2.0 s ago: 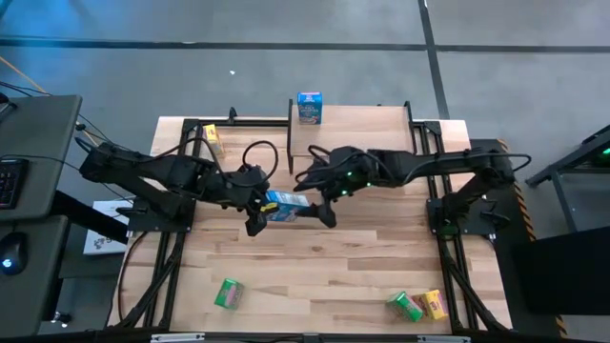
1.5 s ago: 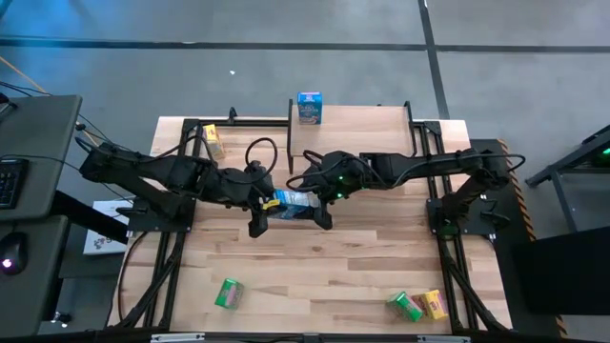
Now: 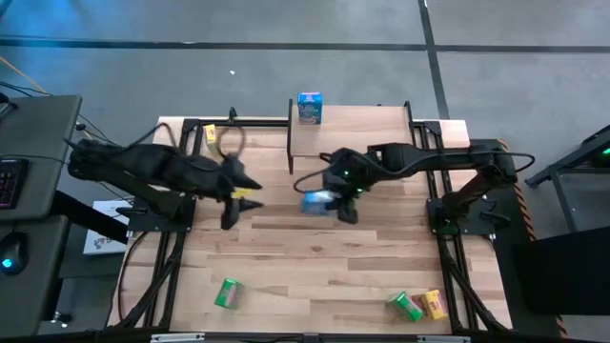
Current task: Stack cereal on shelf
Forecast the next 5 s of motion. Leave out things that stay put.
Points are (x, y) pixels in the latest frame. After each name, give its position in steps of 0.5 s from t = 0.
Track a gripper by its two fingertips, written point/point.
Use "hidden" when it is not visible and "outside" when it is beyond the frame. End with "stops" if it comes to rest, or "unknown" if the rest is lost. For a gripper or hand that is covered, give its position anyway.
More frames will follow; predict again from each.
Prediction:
blue cereal box: (321, 203) (322, 191) (318, 137) (315, 134) (312, 131) (311, 131) (313, 134) stops
robot's left gripper: (262, 188)/(263, 204) (250, 171)/(251, 184) (246, 157)/(247, 170) (246, 157)/(247, 169) (247, 158)/(248, 171) (248, 160)/(250, 173) stops
robot's right gripper: (328, 208)/(328, 200) (324, 195)/(325, 189) (316, 142)/(320, 138) (308, 135)/(314, 131) (308, 137)/(314, 133) (306, 142)/(313, 137) (306, 149)/(315, 142) (316, 146)/(326, 138) (326, 145)/(335, 136) (332, 156)/(333, 154) (327, 148)/(327, 148)

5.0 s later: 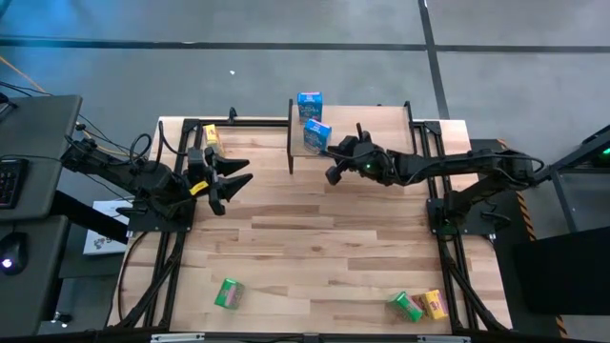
robot's left gripper: (249, 162)/(253, 175) (249, 162)/(253, 174) (249, 162)/(253, 174) (249, 162)/(253, 174) (249, 162)/(253, 175) (249, 162)/(253, 175) (249, 162)/(253, 174) (249, 162)/(253, 175) (251, 170)/(254, 184) (247, 170)/(249, 187) (251, 178)/(251, 193)
robot's right gripper: (327, 148)/(327, 148) (327, 137)/(327, 137) (327, 128)/(327, 128) (326, 147)/(326, 147) (325, 139)/(325, 139) (324, 135)/(324, 135) (321, 134)/(321, 134) (331, 133)/(331, 133) (334, 161)/(334, 161) stops

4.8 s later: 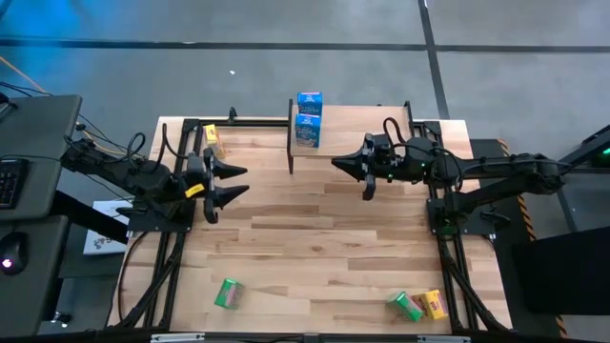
robot's left gripper: (248, 171)/(249, 186) (248, 215)/(249, 230) (211, 290)/(223, 299) (213, 293)/(225, 300) (209, 290)/(223, 300) (211, 286)/(227, 296) (211, 287)/(228, 295) (214, 285)/(232, 293) (219, 289)/(236, 297) stops

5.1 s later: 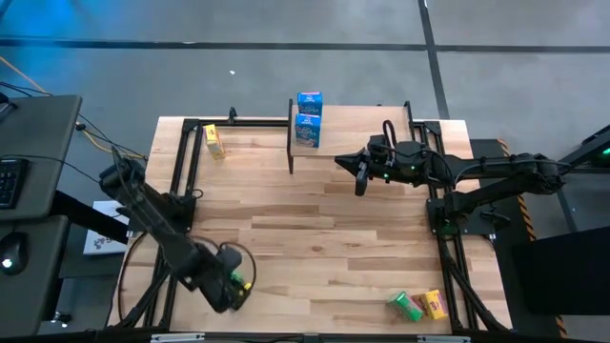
green cereal box: (234, 287) (253, 240) (262, 230) (271, 219) (273, 217) (275, 217) (275, 216) (279, 215) (309, 221) (334, 188) (347, 126)
robot's left gripper: (224, 284)/(233, 292) (244, 233)/(248, 241) (256, 210)/(257, 218) (262, 209)/(263, 218) (262, 209)/(263, 218) (266, 209)/(267, 218) (266, 207)/(267, 216) (266, 207)/(267, 218) (255, 193)/(256, 208) (259, 179)/(259, 191) (256, 165)/(258, 175)
robot's right gripper: (335, 159)/(335, 159) (333, 154)/(333, 154) (313, 184)/(313, 184) (290, 210)/(290, 203) (281, 225)/(283, 204) (277, 229)/(278, 208) (276, 224)/(278, 208) (277, 220)/(278, 212) (317, 220)/(317, 212) (327, 208)/(330, 203) (343, 131)/(350, 127)

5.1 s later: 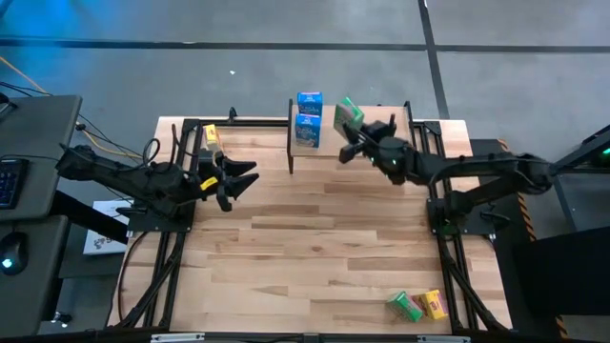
green cereal box: (349, 118) (342, 113) (338, 111) (337, 112) (336, 113) (339, 113) stops
robot's right gripper: (345, 125)/(352, 121) (339, 120)/(345, 116) (335, 119)/(341, 115) (332, 122)/(339, 117) (332, 121)/(343, 114) (339, 118)/(349, 108) (336, 116)/(346, 106) (333, 109)/(344, 99) (345, 112)/(355, 103) (340, 143)/(340, 142) (337, 127)/(337, 127)

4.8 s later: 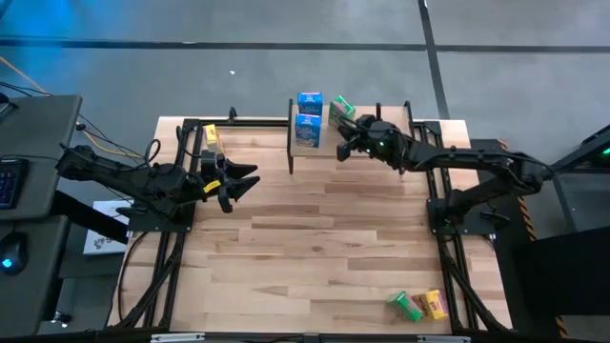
robot's right gripper: (338, 128)/(338, 128) (341, 129)/(341, 129) (346, 127)/(346, 127) (350, 123)/(350, 123) (349, 135)/(349, 135) (353, 168)/(353, 168) (350, 169)/(349, 164) (366, 236)/(374, 222) (395, 304)/(413, 292) (396, 313)/(414, 299) (396, 313)/(412, 299)

